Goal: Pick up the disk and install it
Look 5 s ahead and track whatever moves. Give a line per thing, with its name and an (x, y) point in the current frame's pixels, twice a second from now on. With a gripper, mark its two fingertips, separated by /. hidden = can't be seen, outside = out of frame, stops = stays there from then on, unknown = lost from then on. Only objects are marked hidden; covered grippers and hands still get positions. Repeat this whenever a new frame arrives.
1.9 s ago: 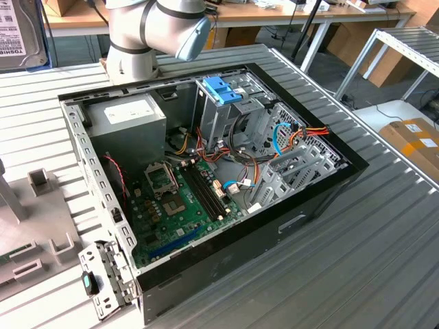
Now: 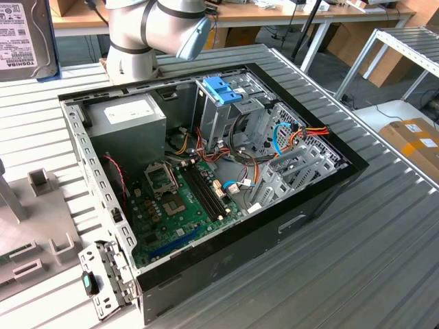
hard disk in blue caddy: (0, 19) (1, 24) (4, 28) (10, 31) (14, 34) (17, 36) (20, 39) (23, 41) (25, 43) (27, 45) (29, 46)

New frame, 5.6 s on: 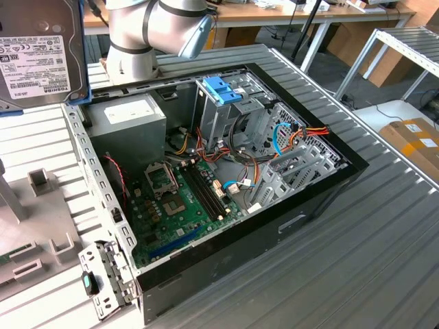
hard disk in blue caddy: (31, 48) (32, 48) (33, 49) (34, 49) (38, 50) (41, 50) (45, 51) (47, 52) (49, 52) (51, 52) (53, 53)
gripper: outside outside outside outside outside/(5, 39) (3, 24)/(10, 40) (5, 24)/(11, 40) (6, 25)/(13, 40) (8, 25)/(15, 41) (10, 26)/(17, 41) (13, 26)/(20, 42)

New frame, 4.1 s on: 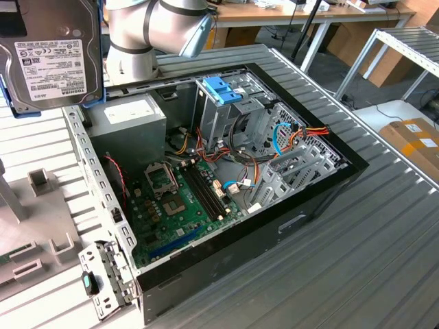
hard disk in blue caddy: (49, 52) (51, 52) (53, 53) (55, 53) (57, 54) (59, 54) (61, 54) (63, 55) (64, 55) stops
gripper: (9, 25)/(15, 41) (11, 26)/(17, 42) (14, 26)/(20, 42) (16, 27)/(23, 42) (18, 27)/(25, 43) (21, 28)/(28, 43) (24, 29)/(31, 44) (26, 29)/(33, 44) (28, 30)/(35, 45) (30, 30)/(37, 45) (32, 30)/(40, 45)

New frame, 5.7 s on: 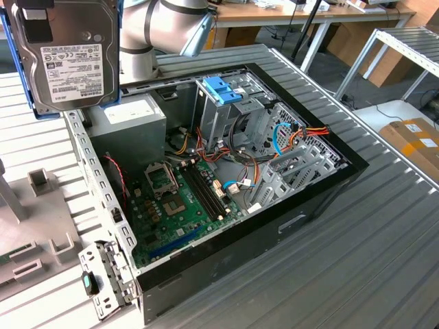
hard disk in blue caddy: (69, 56) (71, 56) (73, 57) (76, 57) (78, 58) (81, 58) (83, 58) (84, 58) (86, 58) stops
gripper: (35, 31)/(42, 46) (37, 31)/(44, 46) (39, 32)/(47, 47) (42, 33)/(50, 47) (44, 33)/(52, 48) (47, 34)/(55, 48) (50, 34)/(57, 49) (52, 35)/(59, 49) (54, 35)/(61, 50) stops

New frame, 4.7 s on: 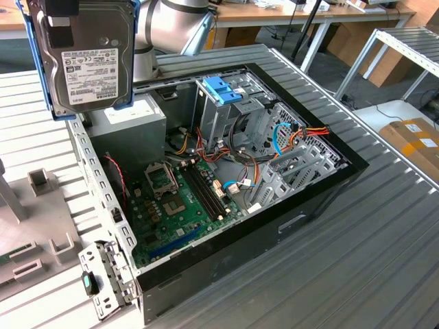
hard disk in blue caddy: (88, 58) (90, 59) (92, 59) (94, 59) (96, 59) (99, 60) (101, 60) (106, 60) (110, 59) (115, 59) (118, 59)
gripper: (56, 36)/(63, 50) (58, 36)/(66, 51) (60, 37)/(68, 51) (62, 37)/(70, 51) (64, 38)/(72, 52) (68, 39)/(76, 53) (71, 39)/(79, 53) (75, 40)/(84, 53) (81, 39)/(89, 53) (86, 39)/(94, 52) (89, 39)/(97, 52)

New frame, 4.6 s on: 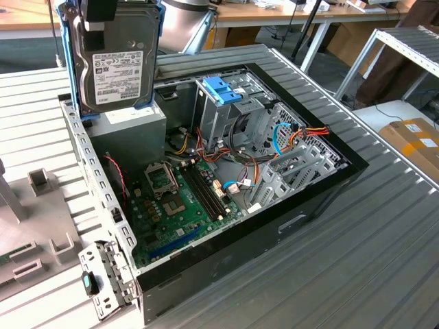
hard disk in blue caddy: (116, 59) (118, 59) (120, 58) (123, 58) (126, 58) (130, 58) (135, 58) (140, 58) (144, 58) (148, 58) (151, 58)
gripper: (87, 39)/(95, 52) (89, 39)/(98, 52) (91, 39)/(99, 52) (94, 39)/(103, 52) (97, 39)/(106, 52) (104, 39)/(113, 52) (111, 38)/(120, 51) (115, 38)/(124, 51) (118, 38)/(127, 51) (123, 38)/(132, 51) (126, 38)/(135, 51)

